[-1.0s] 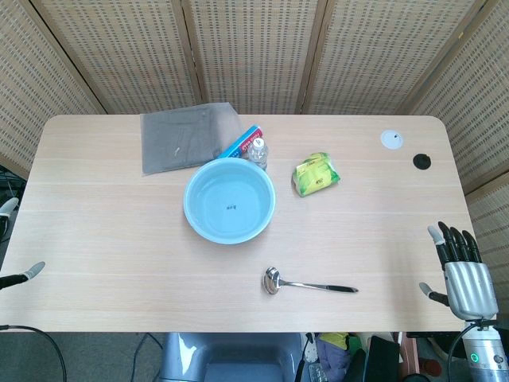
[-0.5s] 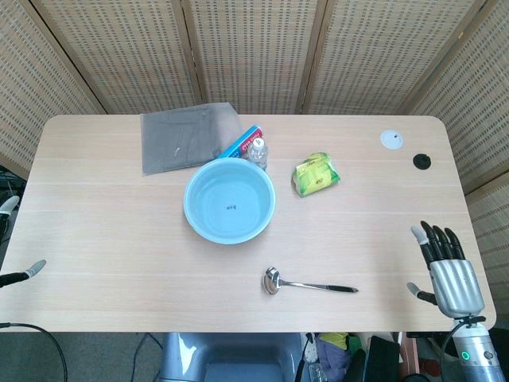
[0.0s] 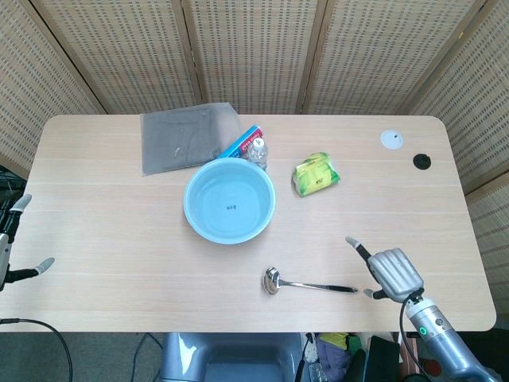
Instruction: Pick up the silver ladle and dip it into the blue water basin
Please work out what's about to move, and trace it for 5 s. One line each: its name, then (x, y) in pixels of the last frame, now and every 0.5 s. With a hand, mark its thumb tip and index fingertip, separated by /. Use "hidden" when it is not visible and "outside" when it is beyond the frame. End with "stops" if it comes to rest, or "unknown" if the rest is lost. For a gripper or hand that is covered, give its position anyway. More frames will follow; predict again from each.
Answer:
silver ladle with black handle: (306, 284) (306, 284) (306, 284) (306, 284) (307, 283) (309, 280) (309, 280) (307, 282) (308, 276) (309, 250) (301, 207)
right robot hand: (365, 291)/(347, 239) (349, 292)/(342, 275) (340, 294)/(334, 280) (332, 294)/(327, 283) (336, 290)/(331, 279) (337, 284)/(332, 275) (337, 284)/(331, 275) (335, 282)/(330, 273) (337, 272)/(332, 263) (340, 244)/(336, 236) (334, 201)/(331, 193)

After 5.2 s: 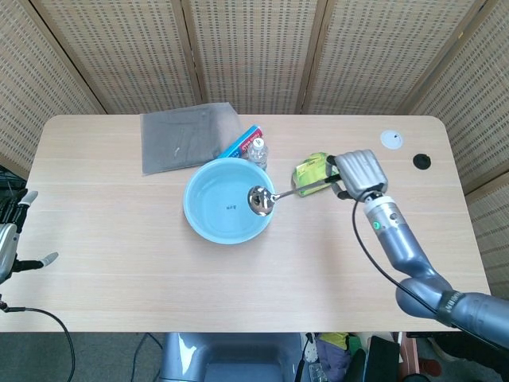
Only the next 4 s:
silver ladle with black handle: (297, 190) (283, 178) (278, 176) (270, 176) (262, 177) (259, 191) (263, 196) (269, 189) (265, 189)
right robot hand: (332, 183)/(328, 175) (307, 170)/(304, 162) (290, 172)/(286, 164) (277, 175)/(273, 167) (266, 176)/(262, 169) (266, 189)/(263, 181) (273, 191)/(269, 184) (280, 184)/(277, 176) (279, 182)/(276, 174)

